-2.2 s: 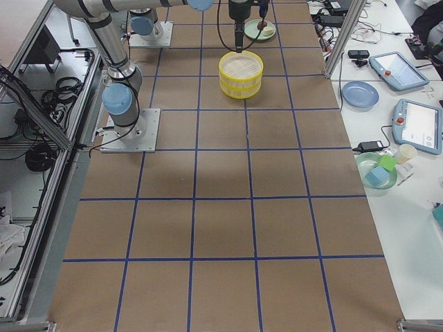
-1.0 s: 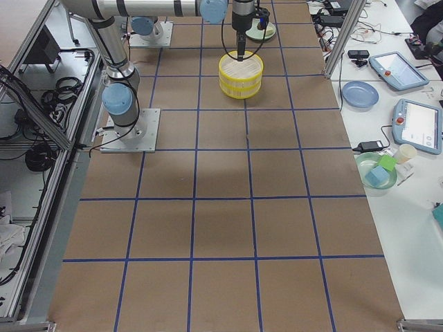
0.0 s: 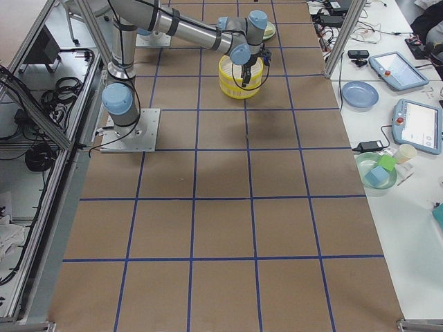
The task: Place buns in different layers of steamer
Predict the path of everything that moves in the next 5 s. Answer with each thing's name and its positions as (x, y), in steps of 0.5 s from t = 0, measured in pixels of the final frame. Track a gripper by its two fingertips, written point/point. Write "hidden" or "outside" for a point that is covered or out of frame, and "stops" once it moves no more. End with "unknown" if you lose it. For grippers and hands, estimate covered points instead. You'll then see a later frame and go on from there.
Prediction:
yellow steamer top layer: (241, 69) (239, 61) (238, 52) (234, 53) (227, 62) (224, 66) (223, 66) (224, 66) (225, 66) (228, 67) (233, 67)
left gripper: (244, 86)/(245, 82) (242, 76)/(243, 73) (240, 66)/(241, 63) (236, 67)/(237, 64) (230, 78)/(231, 76) (228, 83)/(228, 80) (227, 83)/(228, 80) (228, 83)/(228, 80) (228, 84)/(229, 81) (231, 83)/(232, 80) (235, 81)/(236, 79)
right gripper: outside outside (271, 32)/(270, 28) (270, 31)/(270, 27) (270, 30)/(269, 26) (270, 29)/(269, 26) (269, 35)/(268, 31) (261, 47)/(261, 44) (251, 62)/(251, 58) (251, 56)/(251, 52) (256, 42)/(256, 38)

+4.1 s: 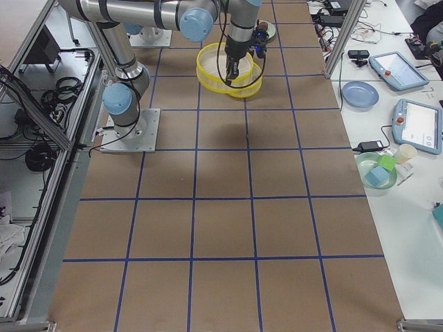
yellow steamer top layer: (225, 66) (230, 67) (235, 67) (239, 68) stops
brown bun: (262, 25) (262, 25) (263, 26) (263, 26) (264, 26) (264, 26) (265, 25) (267, 22) (262, 28) (254, 41) (249, 53)
left gripper: (228, 84)/(229, 81) (233, 82)/(233, 80) (237, 81)/(237, 78) (241, 80)/(241, 77) (242, 81)/(243, 78) (244, 83)/(244, 79) (241, 74)/(242, 69) (235, 53)/(235, 49) (234, 47)/(234, 43) (235, 50)/(235, 46) (235, 50)/(235, 46)
right gripper: (248, 66)/(248, 62) (253, 52)/(253, 48) (258, 39)/(258, 34) (263, 25)/(263, 21) (264, 26)/(264, 22) (264, 27)/(264, 23) (265, 27)/(265, 23) (267, 24)/(267, 20) (262, 30)/(262, 26) (254, 40)/(254, 36) (251, 47)/(250, 42)

